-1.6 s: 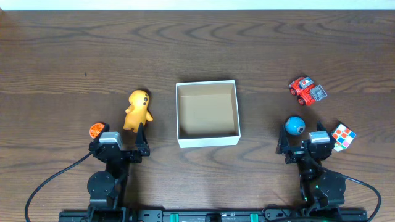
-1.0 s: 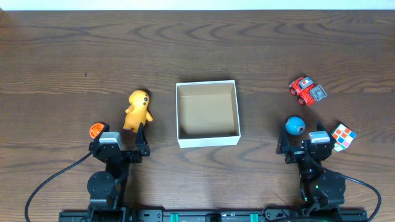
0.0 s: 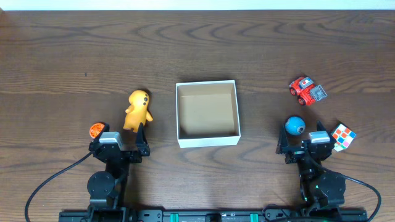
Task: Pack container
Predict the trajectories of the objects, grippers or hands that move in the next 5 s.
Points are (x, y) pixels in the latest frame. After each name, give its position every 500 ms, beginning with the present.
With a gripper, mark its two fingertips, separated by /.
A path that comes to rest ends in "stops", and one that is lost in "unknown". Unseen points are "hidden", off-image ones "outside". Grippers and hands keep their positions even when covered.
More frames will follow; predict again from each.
multicolored puzzle cube: (341, 138) (341, 138) (341, 138) (341, 138) (341, 138) (341, 138) (341, 138) (339, 138) (337, 138) (336, 139) (313, 115)
robot's right gripper: (282, 125)/(316, 122) (282, 125)/(315, 122) (291, 123)/(325, 124) (329, 105)/(362, 121) (346, 113)/(371, 137) (335, 121)/(358, 142) (330, 124)/(352, 145) (332, 125)/(350, 143) (333, 127)/(348, 142) (335, 129)/(347, 141) (327, 105)/(342, 115)

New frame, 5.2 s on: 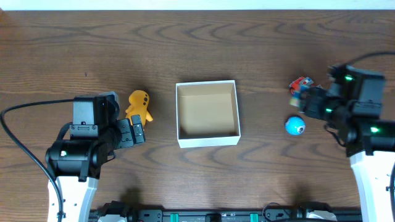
multicolored puzzle cube: (299, 99) (240, 93) (218, 97) (219, 103) (220, 104) (220, 104) hidden hidden hidden (232, 101) (232, 101)
robot's right gripper: (299, 92)/(316, 97) (214, 82)/(231, 76) (210, 95)/(226, 92) (212, 102)/(228, 101) (209, 100)/(229, 99) (206, 89)/(218, 87) (202, 106)/(204, 105) (212, 100)/(214, 100) (215, 98)/(222, 97) (213, 87)/(233, 83) (310, 65)/(346, 60)

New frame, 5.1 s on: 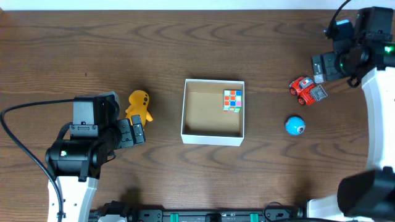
red toy truck: (307, 91) (307, 91) (307, 91) (307, 91) (306, 91) (292, 76) (247, 76) (217, 100) (210, 106) stops
robot's right gripper: (315, 69)/(349, 60) (304, 85)/(331, 74) (297, 96)/(321, 87) (299, 95)/(315, 90) (300, 95)/(314, 91) (290, 78)/(305, 75) (231, 76)/(248, 75) (210, 95)/(227, 97) (203, 103)/(218, 106) (202, 103)/(217, 105) (201, 99)/(223, 101)

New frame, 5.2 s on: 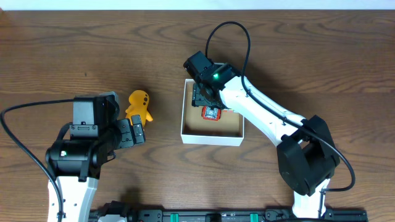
blue ball with eye: hidden hidden (295, 126) (295, 126) (295, 126) (291, 121) (285, 112) (278, 103) (263, 94) hidden hidden
robot's right gripper: (201, 99)/(223, 101) (211, 99)/(218, 99) (294, 79)/(321, 93) (300, 106)/(324, 126) (294, 114)/(313, 130) (293, 119)/(307, 130) (293, 123)/(302, 130) (289, 116)/(299, 121) (230, 89)/(241, 88) (197, 98)/(206, 95) (191, 94)/(200, 91)

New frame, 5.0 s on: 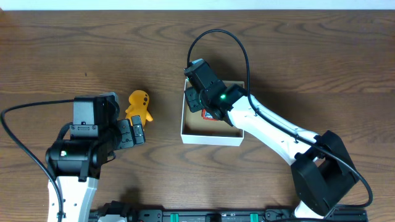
robot's left gripper: (107, 130)/(140, 126) (107, 130)/(140, 126) (107, 132)/(140, 127) (105, 131)/(139, 130) (86, 135)/(120, 127) (80, 128)/(109, 116) (79, 140)/(106, 127) (80, 137)/(106, 125) (83, 140)/(109, 128) (89, 137)/(102, 131) (91, 131)/(105, 125)
robot's right gripper: (191, 94)/(200, 91) (186, 96)/(204, 90) (191, 96)/(216, 87) (293, 69)/(329, 79) (307, 100)/(336, 117) (303, 105)/(331, 122) stops

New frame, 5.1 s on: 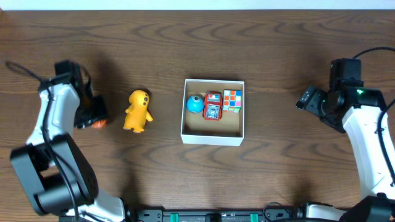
orange round disc: (98, 120) hidden hidden hidden hidden hidden (231, 123) stops
yellow toy figure: (138, 112) (138, 112) (138, 112) (138, 112) (138, 112) (138, 112) hidden (138, 112) (146, 103) (154, 94) (162, 84)
robot's left gripper: (93, 120)/(107, 115) (150, 88)/(166, 92) (218, 98)/(230, 109) (223, 109)/(233, 119) (223, 113)/(234, 124) (221, 109)/(238, 127) (166, 86)/(196, 104) (107, 96)/(139, 96) (122, 114)/(149, 113) (134, 118)/(138, 118) (162, 86)/(163, 87)

